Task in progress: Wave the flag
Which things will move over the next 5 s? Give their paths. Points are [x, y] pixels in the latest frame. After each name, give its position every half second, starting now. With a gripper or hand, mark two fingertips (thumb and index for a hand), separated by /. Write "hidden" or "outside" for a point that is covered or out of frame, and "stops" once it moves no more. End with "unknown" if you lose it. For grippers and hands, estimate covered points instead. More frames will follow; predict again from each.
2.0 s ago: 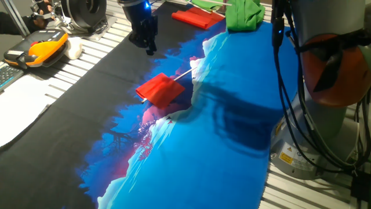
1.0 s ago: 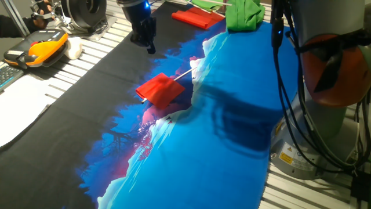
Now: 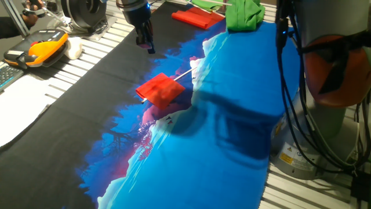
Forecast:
red flag on white stick: [162, 89] [162, 89] [162, 89] [162, 89] [162, 89] [162, 89] [163, 90] [164, 93] [151, 97] [150, 98] [150, 100]
green flag on white stick: [206, 3] [206, 3] [206, 3] [206, 3] [200, 4] [183, 10] [165, 35] [165, 47] [155, 48] [164, 47] [180, 47]
human hand on the left: [35, 8]/[41, 4] [27, 10]/[30, 4] [26, 10]/[28, 4] [31, 9]/[34, 4] [37, 8]/[41, 3] [42, 7]/[46, 2] [45, 6]/[50, 3] [44, 6]/[48, 3] [42, 5]/[46, 2] [40, 4]/[44, 1] [36, 4]/[39, 1]
human hand on the right: outside outside outside outside outside outside [155, 6]/[150, 11] [159, 19]/[153, 25] [154, 21]/[147, 27] [158, 20]/[152, 25] [169, 22]/[163, 25]
gripper: [152, 52]/[152, 52] [152, 52]/[152, 52] [152, 52]/[152, 52] [159, 52]/[159, 52] [173, 52]/[173, 52] [180, 51]/[180, 51] [177, 52]/[177, 52] [175, 54]/[175, 54] [171, 54]/[171, 54] [165, 53]/[165, 53] [160, 53]/[160, 53]

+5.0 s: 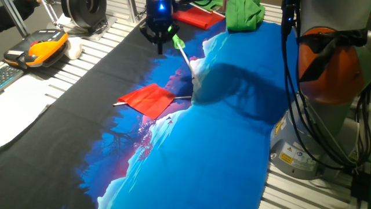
red flag on white stick: [150, 100] [150, 100] [150, 100] [150, 100] [150, 100] [150, 100] [150, 100] [150, 100] [146, 99] [137, 95] [137, 95]
green flag on white stick: [180, 47] [176, 10] [171, 14] [169, 15] [156, 7] [148, 4] [134, 39] [132, 51] [130, 45] [129, 26] [151, 9]
human hand on the left: [36, 4]/[39, 1] [24, 7]/[28, 2] [21, 9]/[25, 4] [23, 11]/[26, 5] [24, 12]/[27, 6] [22, 10]/[25, 4] outside outside outside [19, 10]/[22, 4] [24, 6]/[28, 2]
human hand on the right: [169, 22]/[163, 25] outside outside outside outside outside [155, 6]/[147, 8] [149, 10]/[141, 17] [148, 12]/[140, 19] outside outside
gripper: [160, 53]/[160, 53] [153, 52]/[153, 52] [150, 52]/[150, 52] [149, 53]/[149, 53] [152, 55]/[152, 55] [151, 55]/[151, 55] [150, 56]/[152, 54] [150, 56]/[152, 53] [149, 59]/[150, 57] [150, 65]/[150, 63] [153, 74]/[154, 73]

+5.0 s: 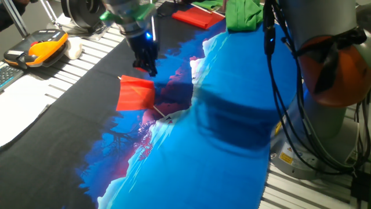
red flag on white stick: [137, 95] [137, 95] [137, 95] [137, 95] [137, 95] [137, 95] [137, 94] [136, 92] [134, 88] [131, 80] [130, 70]
green flag on white stick: [151, 9] [158, 9] [163, 5] [173, 7] [181, 8] stops
human hand on the left: [24, 6]/[28, 2] [26, 10]/[30, 5] [28, 12]/[33, 7] [30, 12]/[36, 7] [32, 11]/[38, 6] [33, 11]/[38, 6] [32, 12]/[38, 6] [29, 12]/[34, 6] [28, 12]/[33, 6] outside outside
gripper: [153, 74]/[154, 73] [153, 86]/[158, 81] [154, 98]/[160, 94] [154, 105]/[160, 101] [154, 110]/[161, 106] [155, 113]/[162, 110] [158, 112]/[159, 111] [157, 108]/[158, 107] [157, 98]/[158, 98] [156, 84]/[157, 84] [158, 72]/[159, 71]

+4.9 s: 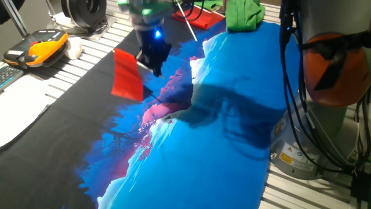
red flag on white stick: [129, 74] [132, 58] [130, 53] [127, 55] [126, 57] [126, 59] [127, 58] [126, 59] [122, 65] [118, 69] [115, 73]
gripper: [157, 74]/[158, 74] [161, 58]/[162, 58] [163, 51]/[164, 51] [161, 52]/[162, 52] [160, 52]/[161, 52] [161, 51]/[162, 51] [165, 50]/[165, 49] [165, 49]/[166, 48] [163, 50]/[164, 49] [162, 51]/[163, 50] [161, 53]/[162, 52]

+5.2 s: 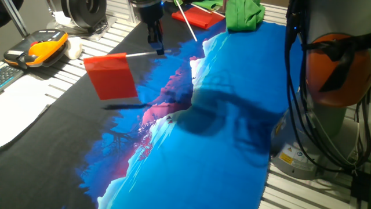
red flag on white stick: [114, 74] [115, 73] [120, 69] [125, 62] [129, 56] [135, 50] [141, 46] [150, 42] [157, 40] [160, 39] [154, 42]

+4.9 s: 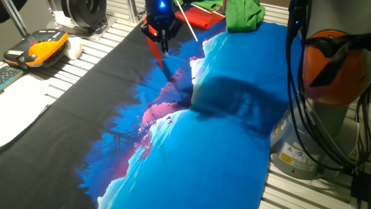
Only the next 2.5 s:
red flag on white stick: [156, 41] [146, 48] [139, 47] [131, 50] [126, 54] [130, 80]

